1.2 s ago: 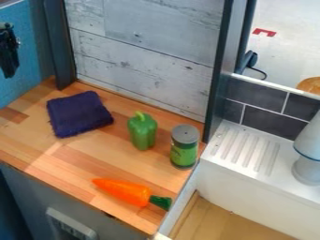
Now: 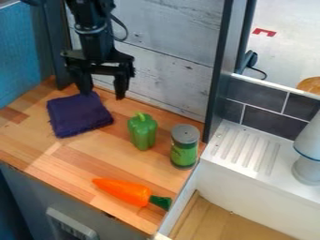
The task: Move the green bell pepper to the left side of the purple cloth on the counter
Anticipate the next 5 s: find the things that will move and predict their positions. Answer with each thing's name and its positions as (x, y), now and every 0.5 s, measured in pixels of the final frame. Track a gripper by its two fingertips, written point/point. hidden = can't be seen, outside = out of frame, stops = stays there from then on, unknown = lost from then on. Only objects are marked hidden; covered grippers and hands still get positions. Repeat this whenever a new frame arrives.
green bell pepper: (142, 131) (142, 131) (142, 131) (142, 131) (114, 125) (79, 119) (50, 115) (35, 118) (30, 128) (31, 126) (31, 125)
black robot gripper: (87, 94)/(120, 99) (102, 102)/(134, 106) (118, 110)/(149, 114) (131, 117)/(150, 119) (109, 113)/(122, 114) (79, 107)/(89, 107) (51, 104)/(59, 103) (30, 107)/(38, 105) (24, 116)/(31, 112) (28, 112)/(36, 108) (29, 111)/(37, 107)

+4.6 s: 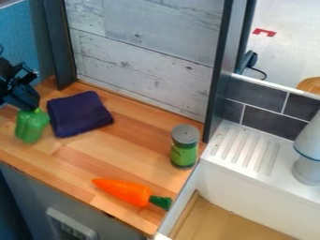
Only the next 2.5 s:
green bell pepper: (31, 125) (30, 126) (22, 127) (15, 128) stops
black robot gripper: (29, 111)/(37, 108) (26, 111)/(34, 108) (13, 114)/(24, 110) (1, 117)/(17, 109) (0, 101)/(18, 92) (0, 84)/(17, 77)

